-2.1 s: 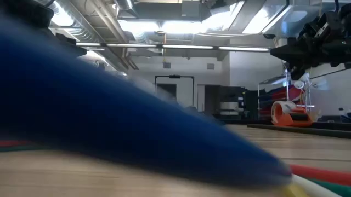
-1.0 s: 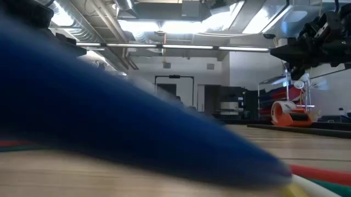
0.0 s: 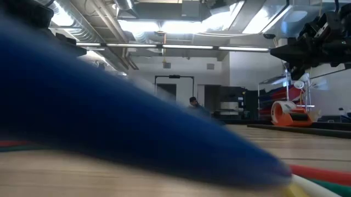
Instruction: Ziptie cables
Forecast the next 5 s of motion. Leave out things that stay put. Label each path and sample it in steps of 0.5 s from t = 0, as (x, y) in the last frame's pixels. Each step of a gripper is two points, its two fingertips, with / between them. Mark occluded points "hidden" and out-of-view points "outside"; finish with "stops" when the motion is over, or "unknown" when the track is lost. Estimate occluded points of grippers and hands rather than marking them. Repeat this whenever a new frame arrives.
robot's left gripper: (84, 54)/(84, 54) (84, 54)/(84, 54) (84, 54)/(84, 54) (86, 55)/(86, 55) (97, 17)/(97, 17) (140, 9)/(140, 9) outside (225, 17)/(226, 16) (203, 90)/(213, 85) (195, 118)/(203, 117) (192, 131)/(199, 132)

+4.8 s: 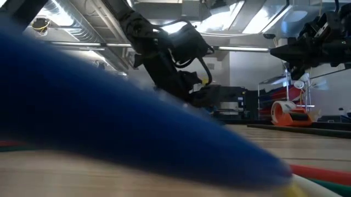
black zip tie: hidden hidden (220, 78) (208, 41) (196, 4) (195, 6) (194, 9) (194, 10) (195, 10) (199, 8) (205, 5)
robot's left gripper: (192, 129)/(200, 129) (198, 132)/(198, 132) (229, 79)/(229, 79) outside outside outside outside outside outside outside outside
robot's right gripper: (271, 53)/(271, 53) (271, 53)/(271, 53) (271, 53)/(271, 53) (271, 53)/(271, 53) (271, 47)/(271, 47) (270, 39)/(269, 42) (247, 34)/(248, 52) outside/(233, 7) outside outside outside

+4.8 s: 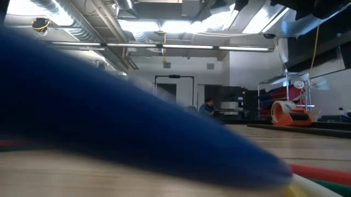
black zip tie: (205, 4) (206, 7) (207, 10) (207, 11) (208, 10) (211, 8) (213, 11) (211, 12) (210, 14) (211, 14) (212, 12)
robot's left gripper: outside outside (189, 10)/(194, 1) (190, 28)/(195, 14) (198, 38)/(201, 24) (204, 34)/(207, 20) (201, 35)/(205, 21) (202, 47)/(205, 33) (204, 43)/(207, 31) (204, 39)/(204, 37) (204, 14)/(204, 14)

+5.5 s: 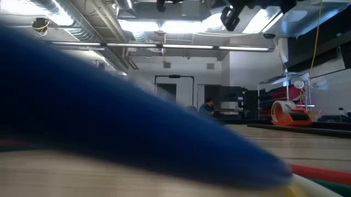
black zip tie: hidden hidden hidden hidden hidden hidden hidden hidden (195, 9) (184, 18) (174, 27)
robot's left gripper: outside outside outside outside outside outside outside outside (201, 4)/(201, 4) stops
robot's right gripper: outside outside outside outside outside outside outside outside outside outside/(204, 1) outside

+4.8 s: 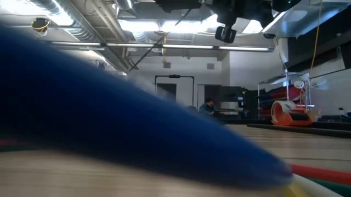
black zip tie: (171, 30) (178, 24) (187, 10) hidden hidden hidden hidden hidden hidden hidden hidden
robot's left gripper: (200, 5)/(200, 5) outside outside outside outside outside outside outside outside outside outside
robot's right gripper: outside/(209, 0) outside/(220, 11) (222, 26)/(217, 35) (209, 17)/(205, 18) (195, 11)/(192, 2) (194, 12)/(191, 2) (198, 8)/outside outside (202, 9)/outside (194, 7)/outside (190, 1)/outside

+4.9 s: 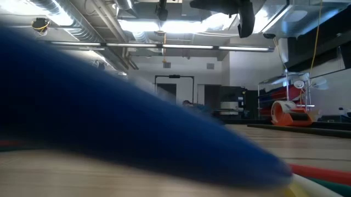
robot's right gripper: (191, 2)/outside (191, 7)/(191, 7) outside outside outside outside outside outside outside outside outside

